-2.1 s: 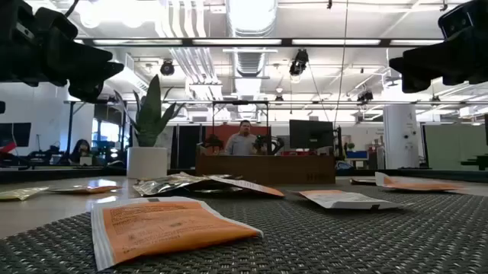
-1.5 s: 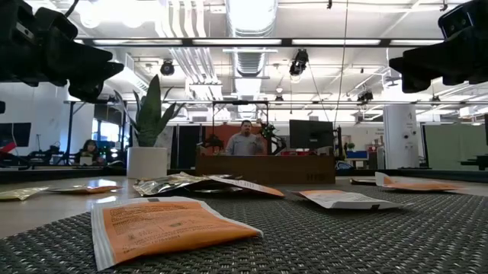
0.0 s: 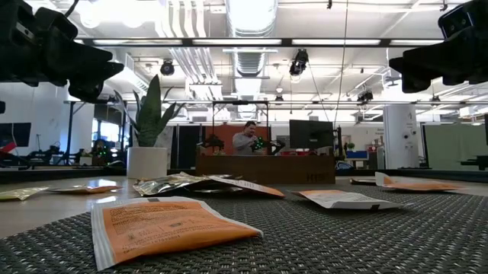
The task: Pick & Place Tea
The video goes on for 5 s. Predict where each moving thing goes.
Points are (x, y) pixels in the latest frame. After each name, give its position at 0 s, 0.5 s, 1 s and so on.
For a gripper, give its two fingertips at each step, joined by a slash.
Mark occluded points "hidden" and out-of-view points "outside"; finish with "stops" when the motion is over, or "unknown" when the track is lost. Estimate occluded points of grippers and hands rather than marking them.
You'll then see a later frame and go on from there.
robot's left gripper: (123, 78)/(114, 69) (123, 78)/(114, 69) (123, 78)/(114, 69) (126, 54)/(118, 39) outside outside (144, 60)/(149, 47) (197, 82)/(204, 72) (240, 111)/(248, 104) (260, 140)/(268, 137) (262, 170)/(271, 168)
robot's right gripper: (402, 58)/(390, 64) (401, 49)/(390, 61) (378, 60)/(377, 75) (370, 62)/(370, 76) (351, 89)/(353, 101) (337, 81)/(338, 92) (297, 109)/(304, 117) (302, 133)/(310, 137) (300, 153)/(308, 157) (305, 155)/(313, 160) (300, 171)/(308, 176)

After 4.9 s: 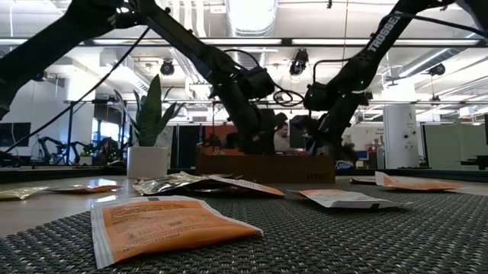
robot's left gripper: (265, 166)/(273, 163) (256, 174)/(264, 172) (255, 172)/(263, 168) (259, 171)/(267, 166) (259, 172)/(267, 167) (258, 171)/(266, 167) (250, 170)/(257, 165) (245, 173)/(253, 169) (251, 175)/(259, 171) (255, 175)/(263, 170) (261, 170)/(262, 169)
robot's right gripper: (302, 168)/(310, 173) (293, 171)/(300, 177) (286, 174)/(293, 179) (291, 173)/(296, 176) (282, 172)/(287, 177) (280, 171)/(283, 174) (282, 166)/(284, 169) (280, 176)/(282, 179) (274, 175)/(275, 177) (271, 174)/(273, 176) (270, 172)/(272, 175)

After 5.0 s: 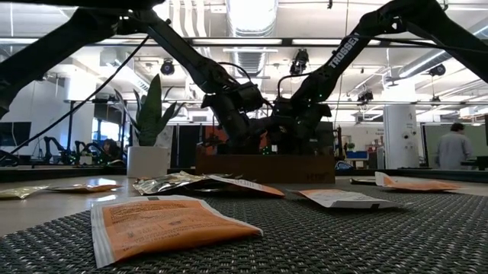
yellow and green tea packet: hidden (252, 132) (231, 130) (221, 134) (222, 144) (222, 154) stops
robot's left gripper: (261, 170)/(262, 169) (248, 129)/(248, 129) (214, 103)/(214, 103) (210, 129)/(210, 129) (210, 142)/(210, 142) (220, 141)/(216, 142) (224, 123)/(222, 125) (208, 97)/(210, 95) (200, 94)/(205, 89) (196, 90)/(201, 84) (193, 95)/(198, 89)
robot's right gripper: (270, 172)/(272, 175) (271, 145)/(272, 148) (277, 124)/(278, 126) (277, 127)/(278, 130) (276, 127)/(278, 130) (276, 127)/(278, 130) (277, 129)/(279, 131) (276, 131)/(277, 133) (258, 148)/(259, 151) (254, 166)/(259, 172) (246, 165)/(251, 172)

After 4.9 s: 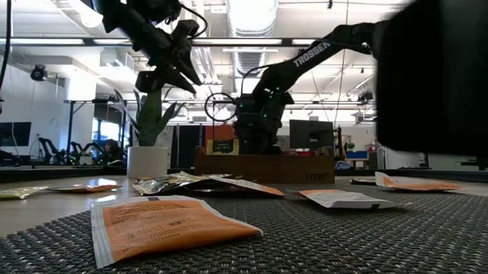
yellow and red tea packet: hidden hidden (248, 125) (258, 81) (272, 55) (275, 56) (257, 57) (248, 56) (246, 56) (245, 58) (241, 60)
robot's left gripper: (195, 92)/(200, 86) (191, 98)/(195, 93) (191, 98)/(195, 93) (213, 74)/(216, 67) (224, 42)/(226, 34) (231, 35)/(234, 34) (236, 33)/(241, 36) (232, 50)/(237, 54) (235, 51)/(240, 54) (234, 56)/(239, 59) (235, 61)/(237, 63)
robot's right gripper: (247, 166)/(253, 173) (249, 166)/(252, 171) (250, 152)/(250, 152) (261, 90)/(261, 90) (278, 38)/(278, 38) (280, 46)/(280, 46) (263, 55)/(263, 55) (253, 47)/(253, 47) (253, 48)/(253, 48) (243, 50)/(243, 50) (241, 49)/(241, 49)

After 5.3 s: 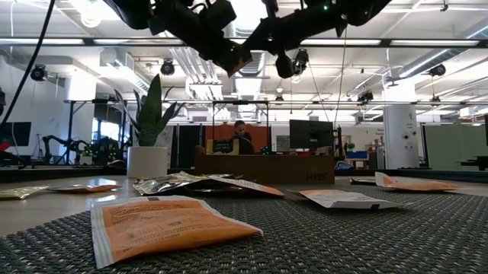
yellow and red tea packet: (239, 61) (249, 53) (260, 44) (263, 44) (264, 45) (266, 46) (269, 49) (270, 48) (279, 60) (293, 96) (299, 135)
robot's left gripper: (235, 62)/(236, 62) (238, 65)/(239, 66) (261, 46)/(261, 45) (264, 49)/(264, 48) (263, 51)/(264, 50) (265, 52)/(265, 51) (267, 51)/(267, 50) (267, 51)/(267, 50) (264, 57)/(267, 51) (233, 56)/(237, 51) (194, 31)/(198, 27)
robot's right gripper: (240, 47)/(240, 48) (263, 35)/(265, 40) (285, 26)/(286, 30) (273, 36)/(275, 43) (279, 28)/(279, 36) (272, 35)/(273, 42) (273, 39)/(273, 43) (273, 40)/(273, 40) (277, 47)/(277, 47) (300, 95)/(300, 95) (300, 123)/(300, 123)

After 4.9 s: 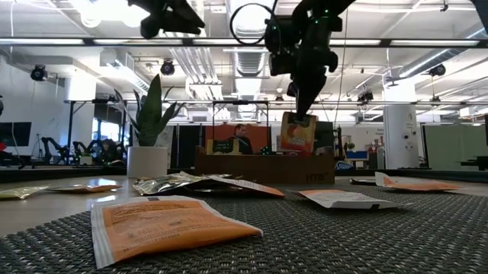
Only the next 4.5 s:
yellow and green tea packet: (223, 155) (223, 155) (223, 155) (221, 155) (220, 155) (220, 155) (220, 155) (212, 155) stops
yellow and red tea packet: (298, 133) (302, 144) (303, 143) (289, 136) (276, 129) (299, 133) (340, 146) (328, 145) (318, 132) (294, 113)
wooden tea box: (265, 167) (265, 167) (265, 167) (263, 167) (262, 167) (262, 167) (262, 167) (252, 167) stops
robot's left gripper: (200, 32)/(203, 27) (188, 36)/(192, 32) (189, 34)/(193, 30) (189, 34)/(193, 30) (189, 34)/(193, 30) (189, 39)/(193, 35) stops
robot's right gripper: (299, 119)/(299, 119) (305, 134)/(305, 134) (307, 129)/(307, 129) (313, 129)/(312, 129) (286, 125)/(286, 125) (317, 121)/(317, 121) (355, 134)/(355, 134) (327, 132)/(327, 132) (323, 117)/(323, 117) (296, 104)/(296, 104)

